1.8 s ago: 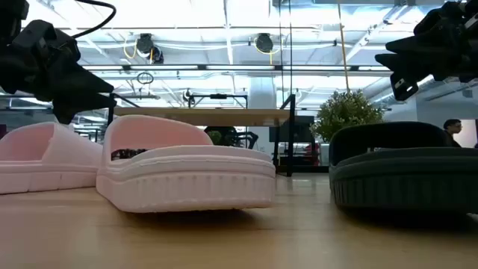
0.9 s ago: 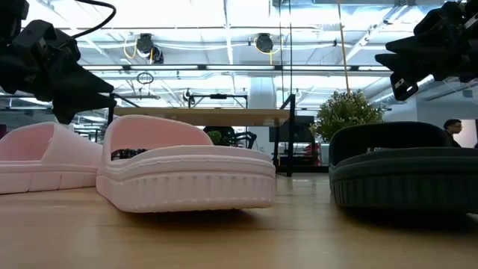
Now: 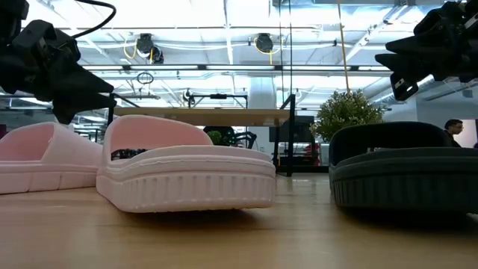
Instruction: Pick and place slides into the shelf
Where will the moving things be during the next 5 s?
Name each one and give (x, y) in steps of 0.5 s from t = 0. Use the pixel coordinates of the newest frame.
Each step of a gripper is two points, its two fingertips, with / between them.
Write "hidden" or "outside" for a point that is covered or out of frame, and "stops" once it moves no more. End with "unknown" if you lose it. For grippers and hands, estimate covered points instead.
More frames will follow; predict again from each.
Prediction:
robot's left gripper: (115, 103)/(112, 90) (115, 103)/(112, 90) (122, 52)/(117, 31) (119, 27)/(111, 4) outside (12, 52)/(2, 24) (12, 112)/outside (41, 102)/(13, 94) (51, 110)/(26, 107) (50, 153)/(26, 163) (57, 153)/(47, 161)
robot's right gripper: (388, 62)/(380, 70) (384, 47)/(377, 57) outside outside outside outside stops

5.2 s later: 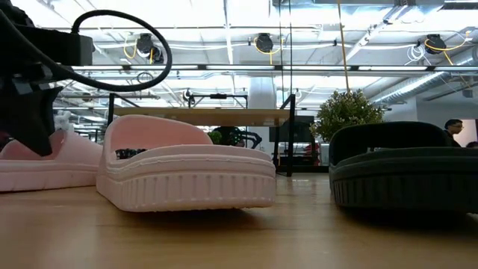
pink slide sandal: (46, 163) (49, 148) (128, 21) (152, 50) (164, 73) (154, 92) (153, 93) (152, 94) (151, 95) (146, 97) (140, 99)
robot's left gripper: (50, 158)/(48, 159) (48, 130)/(48, 130) (130, 11)/(130, 11) (153, 40)/(153, 40) (167, 64)/(167, 64) (160, 82)/(160, 82) (157, 83)/(157, 83) (156, 84)/(156, 84) (156, 84)/(156, 84) (156, 84)/(156, 84) (149, 94)/(149, 94)

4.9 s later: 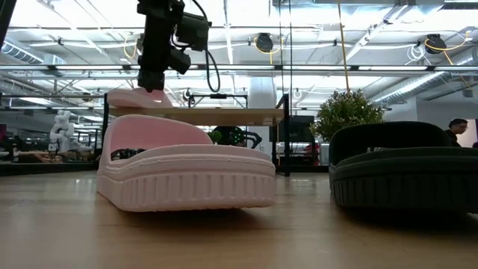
pink slide sandal: (182, 167) (182, 167) (182, 167) (182, 167) (182, 167) (182, 167) (182, 167) (182, 167) (182, 167) (182, 167) (163, 166)
robot's left gripper: (150, 93)/(150, 93) (150, 94)/(150, 95) (150, 91)/(150, 98) (154, 69)/(153, 79) (156, 1)/outside outside (171, 35)/(165, 0) (178, 68)/(179, 47) (168, 87)/(177, 72) (151, 119)/(156, 120) (128, 126)/(136, 135)

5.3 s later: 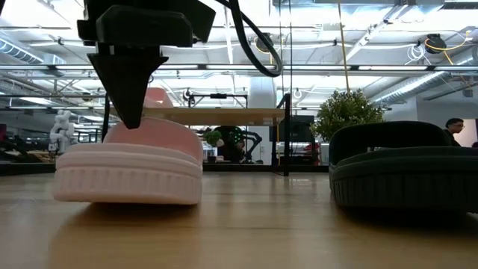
pink slide sandal: (134, 165) (135, 164) (171, 58) (249, 19) (220, 10) (205, 43) (206, 60) (199, 75) (190, 86) (185, 96) (180, 99)
robot's left gripper: (131, 129)/(132, 130) (130, 126)/(130, 126) (159, 57)/(159, 57) outside outside (192, 38)/(192, 38) (199, 59)/(199, 59) (189, 62)/(189, 62) (186, 74)/(186, 74) (183, 85)/(183, 85) (179, 93)/(179, 93)

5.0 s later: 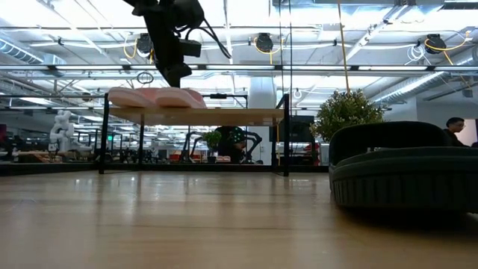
black slide sandal: (409, 170) (409, 170) (409, 170) (409, 170) (409, 170) (409, 170) (409, 170) (409, 170) (409, 170) (382, 168) (360, 163)
robot's left gripper: (179, 93)/(179, 93) (178, 93)/(178, 94) (175, 91)/(179, 95) (178, 80)/(184, 87) (176, 33)/(184, 34) outside outside (303, 41)/(305, 28) (342, 73)/(358, 66) (351, 121)/(372, 131) (345, 138)/(348, 140)
robot's right gripper: outside outside outside outside outside (352, 13)/(347, 20) (418, 46)/(405, 54) (402, 40)/(392, 48) (377, 21)/(370, 30) stops

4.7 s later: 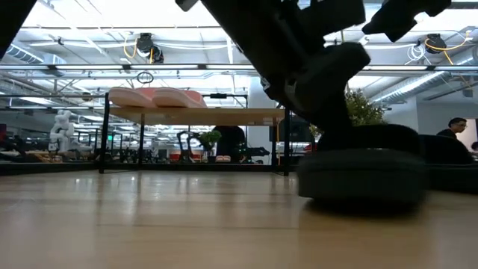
black slide sandal: (364, 166) (358, 161) (316, 133) (274, 105) (232, 76) (227, 92) (226, 98) (225, 101) stops
robot's left gripper: (337, 124)/(353, 133) (345, 140)/(346, 140) outside (229, 23)/(229, 23) (228, 65)/(228, 65) (223, 84)/(223, 84) (222, 90)/(222, 90) (220, 100)/(220, 100) (217, 97)/(218, 99) (211, 92)/(215, 97) (210, 50)/(217, 55)
robot's right gripper: (374, 23)/(367, 31) (374, 23)/(367, 31) (366, 7)/(360, 17) outside/(345, 5) (340, 7)/(337, 13) (340, 7)/(337, 13) (339, 7)/(336, 14) (337, 9)/(335, 16) outside/(331, 4) outside/(330, 4) (369, 40)/(364, 49)

